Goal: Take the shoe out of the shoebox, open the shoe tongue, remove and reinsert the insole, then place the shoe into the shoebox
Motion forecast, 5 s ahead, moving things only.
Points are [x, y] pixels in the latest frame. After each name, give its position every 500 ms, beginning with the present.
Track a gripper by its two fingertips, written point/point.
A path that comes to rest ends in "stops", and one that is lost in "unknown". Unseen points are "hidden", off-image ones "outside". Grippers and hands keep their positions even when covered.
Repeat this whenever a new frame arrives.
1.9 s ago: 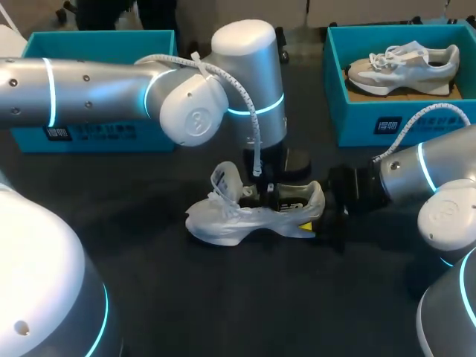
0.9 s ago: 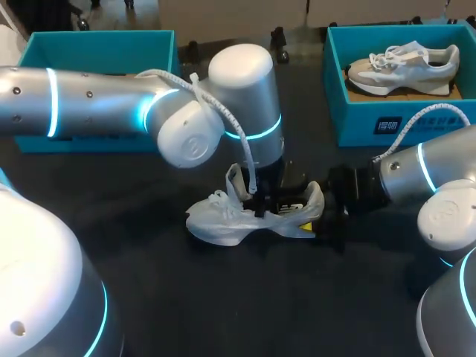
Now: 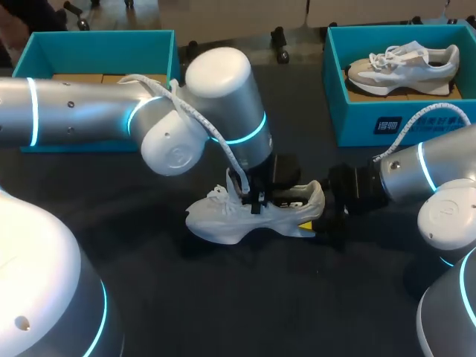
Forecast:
black and blue insole: [259, 211] [259, 208] [260, 204] [263, 201] [265, 201] [265, 201] [267, 199] [268, 196] [272, 189] [280, 174] [290, 164]
robot's left gripper: [269, 210]/[269, 211] [262, 204]/[262, 204] [264, 196]/[264, 197] [274, 190]/[274, 191] [276, 185]/[276, 199] [280, 182]/[279, 209] [285, 185]/[284, 204] [284, 192]/[284, 196] [290, 177]/[290, 178] [294, 161]/[294, 163] [304, 147]/[304, 149]

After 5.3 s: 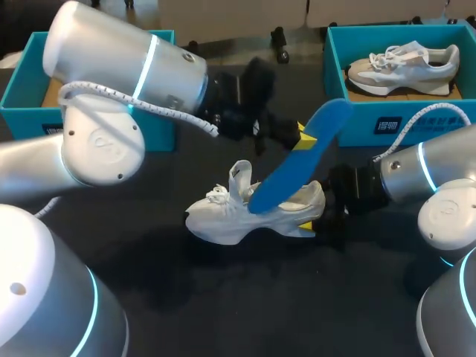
black and blue insole: [298, 159] [297, 159] [313, 145] [328, 127] [336, 116] [326, 115] [305, 120] [288, 134] [283, 138] stops
robot's left gripper: [313, 141]/[313, 143] [311, 142]/[311, 143] [325, 122]/[326, 123] [340, 98]/[340, 98] [343, 77]/[344, 77] [338, 69]/[339, 68] [306, 75]/[306, 74] [285, 92]/[284, 91] [283, 96]/[282, 95] stops

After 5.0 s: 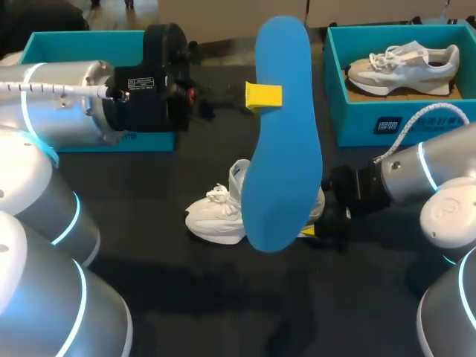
robot's right gripper: [304, 232]/[303, 200] [311, 229]/[312, 197] [311, 221]/[316, 190] [312, 215]/[319, 184] [312, 209]/[318, 179] [308, 210]/[315, 179] [307, 207]/[313, 176] [305, 211]/[309, 180] [305, 211]/[309, 180] [301, 200]/[303, 170] [289, 197]/[288, 170]

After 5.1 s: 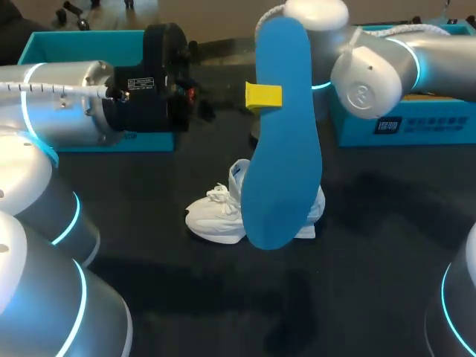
white sneaker: [254, 209] [252, 206] [245, 197] [249, 190] [254, 194] [263, 189] [263, 194] [264, 198] [264, 202] stops
robot's right gripper: [286, 196]/[286, 173] [278, 195]/[277, 191] [269, 193]/[269, 192] [275, 190]/[276, 189] [279, 193]/[280, 192] [277, 195]/[279, 195] [274, 202]/[276, 202] [277, 209]/[279, 209] [265, 212]/[280, 213] [262, 206]/[295, 213] [265, 193]/[296, 203]

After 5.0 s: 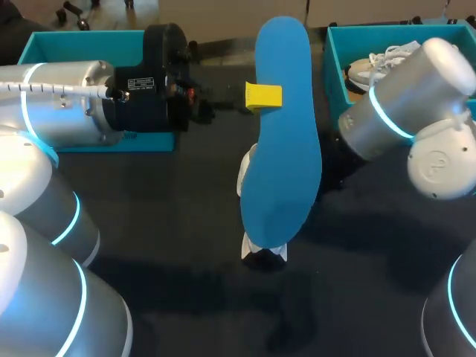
black and blue insole: [283, 138] [283, 138] [283, 138] [275, 128] [261, 110] [248, 92] [241, 93] [237, 94] [239, 107] [241, 121] [246, 126]
robot's left gripper: [283, 96]/[282, 96] [283, 96]/[282, 96] [283, 96]/[282, 96] [280, 89]/[279, 88] [258, 83]/[257, 84] [243, 85]/[243, 86] [233, 88]/[232, 90] [233, 88]/[232, 91] [232, 99]/[232, 102] [232, 128]/[231, 130] [239, 142]/[239, 143]
robot's right gripper: [265, 193]/[296, 203] [288, 171]/[315, 185] [301, 140]/[319, 159] [301, 143]/[317, 162] [307, 131]/[320, 154] [312, 124]/[320, 147] [314, 106]/[318, 133] [311, 87]/[314, 118] [308, 88]/[310, 122] [304, 86]/[307, 120] [297, 87]/[300, 122]

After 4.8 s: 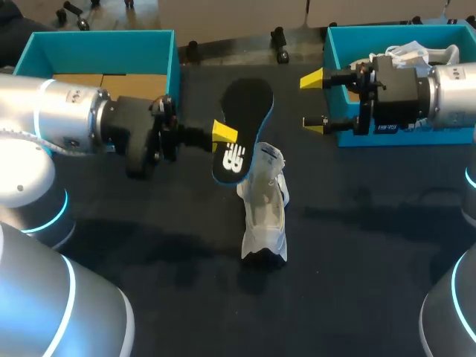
black and blue insole: [242, 129] [251, 120] [263, 125] [271, 125] [270, 121] [269, 117] [274, 126] [274, 136] [269, 142] [265, 145] [263, 147]
robot's left gripper: [236, 138]/[236, 140] [246, 138]/[246, 139] [261, 138]/[261, 139] [270, 137]/[270, 138] [270, 134]/[270, 135] [269, 131]/[266, 137] [261, 124]/[245, 147] [254, 118]/[230, 142] [255, 112]/[222, 134] [256, 110]/[214, 124] [259, 107]/[210, 118]
robot's right gripper: [300, 86]/[303, 121] [289, 89]/[292, 120] [279, 96]/[281, 115] [273, 100]/[275, 114] [273, 106]/[273, 112] [273, 109]/[273, 111] [277, 118]/[277, 119] [278, 127]/[278, 129] [272, 136]/[272, 137] [267, 137]/[267, 138] [264, 139]/[264, 140]

